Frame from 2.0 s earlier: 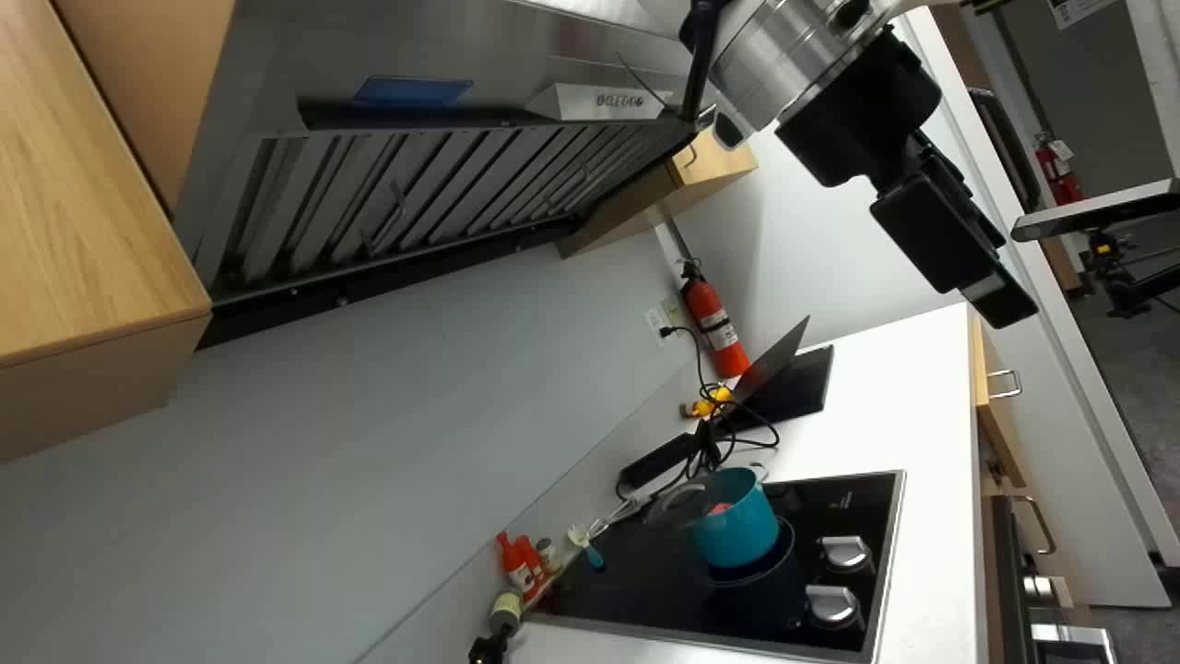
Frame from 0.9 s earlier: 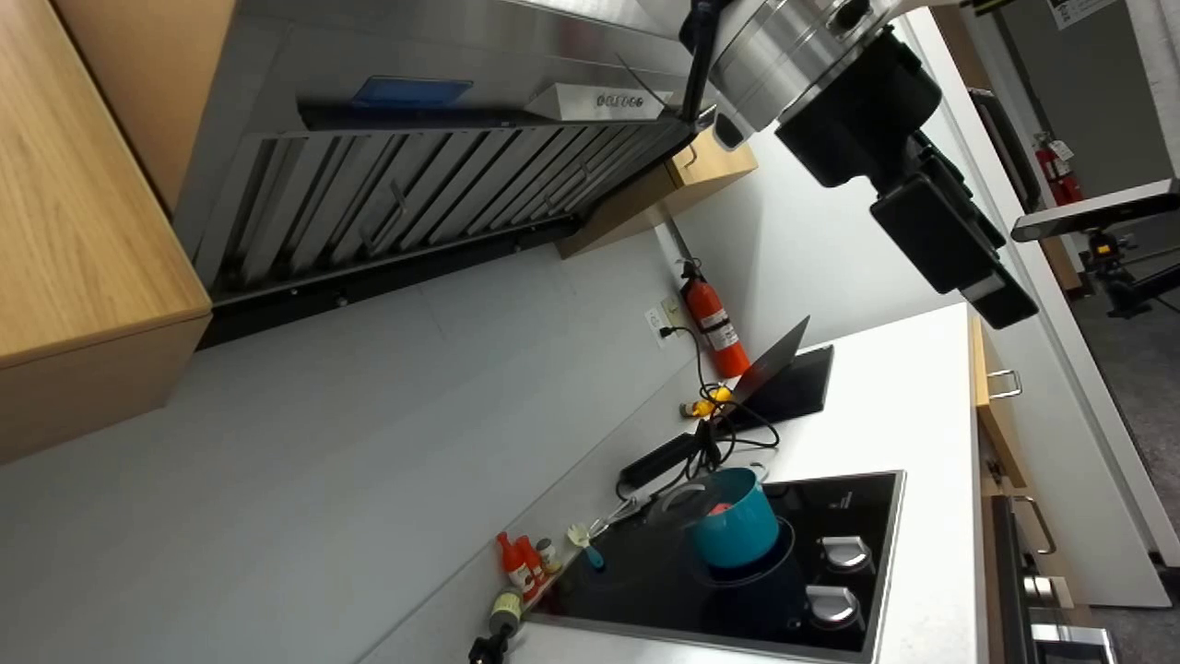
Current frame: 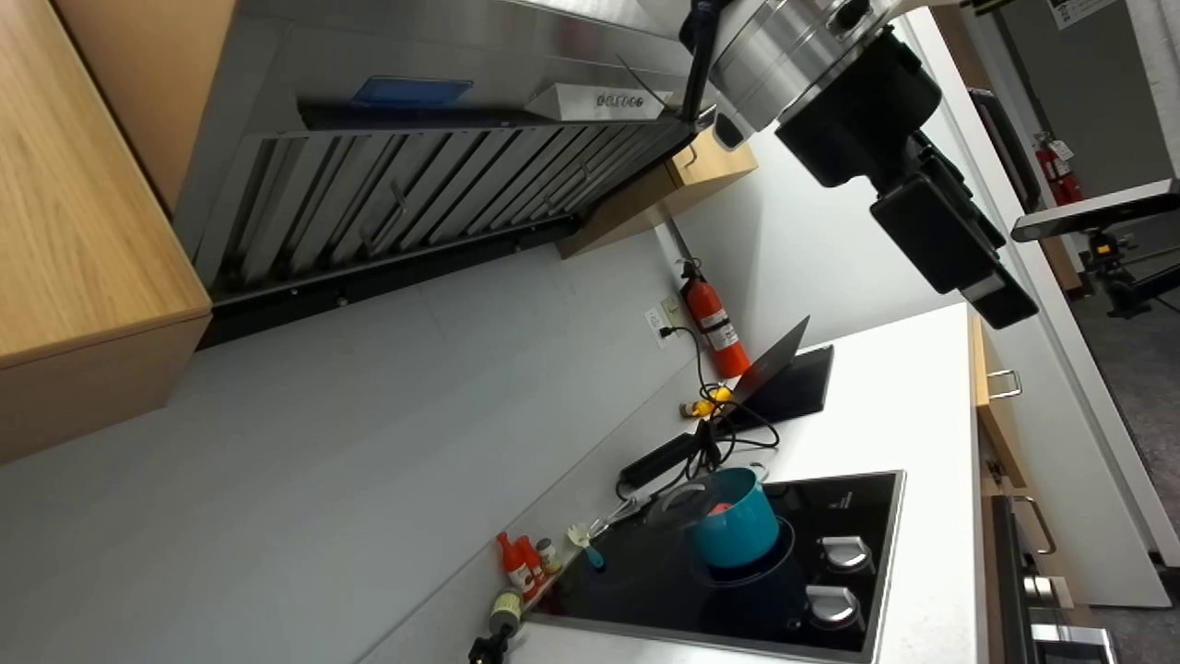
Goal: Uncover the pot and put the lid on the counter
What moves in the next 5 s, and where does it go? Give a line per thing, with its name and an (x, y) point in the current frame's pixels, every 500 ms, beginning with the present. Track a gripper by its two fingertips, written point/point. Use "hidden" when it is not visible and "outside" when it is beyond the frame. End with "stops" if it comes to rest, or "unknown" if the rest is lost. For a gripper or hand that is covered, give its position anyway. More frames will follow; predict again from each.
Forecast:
gripper: (986, 249)/(1009, 312) (996, 260)/(1024, 325) (1043, 294)/(1089, 369) (1050, 355)/(1079, 437) (1016, 429)/(1001, 516) (949, 413)/(912, 490) (937, 403)/(898, 478) (933, 401)/(902, 478) (862, 387)/(851, 460) (788, 398)/(773, 461) (746, 423)/(727, 481)

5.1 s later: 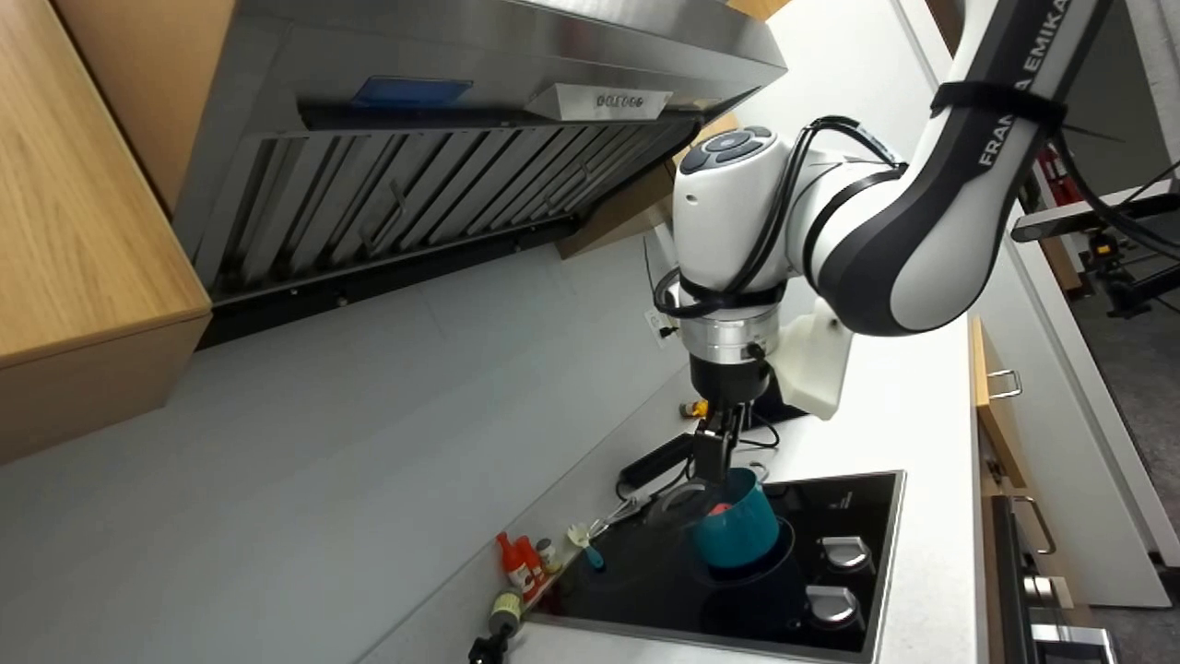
glass pot lid: (678, 505) (678, 505) (678, 505) (677, 508) (675, 512) (673, 516) (655, 554) (635, 618) hidden hidden hidden
gripper: (739, 429)/(719, 486) (722, 449)/(702, 502) (705, 460)/(683, 511) (688, 475)/(671, 508) (676, 492)/(672, 499) (671, 499)/(668, 506) (646, 539)/(644, 548) (627, 593)/(625, 604) outside outside outside

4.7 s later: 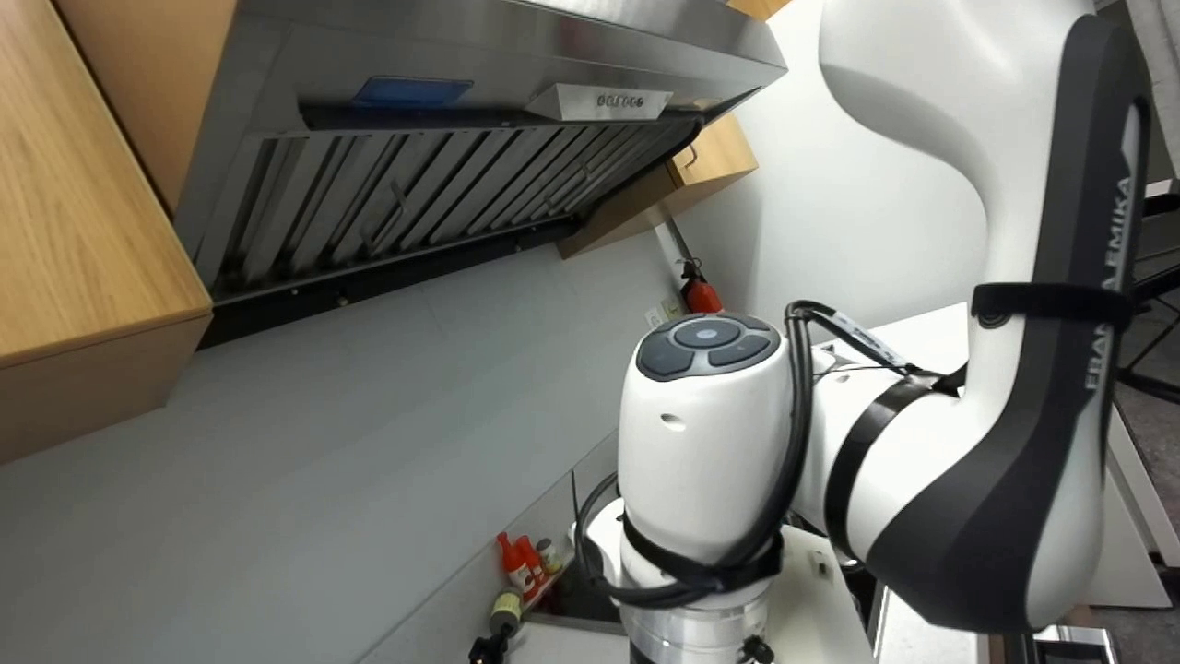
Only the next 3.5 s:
gripper: outside outside (703, 625)/outside (710, 527)/(695, 601) (720, 470)/(697, 534) (722, 427)/(693, 486) stops

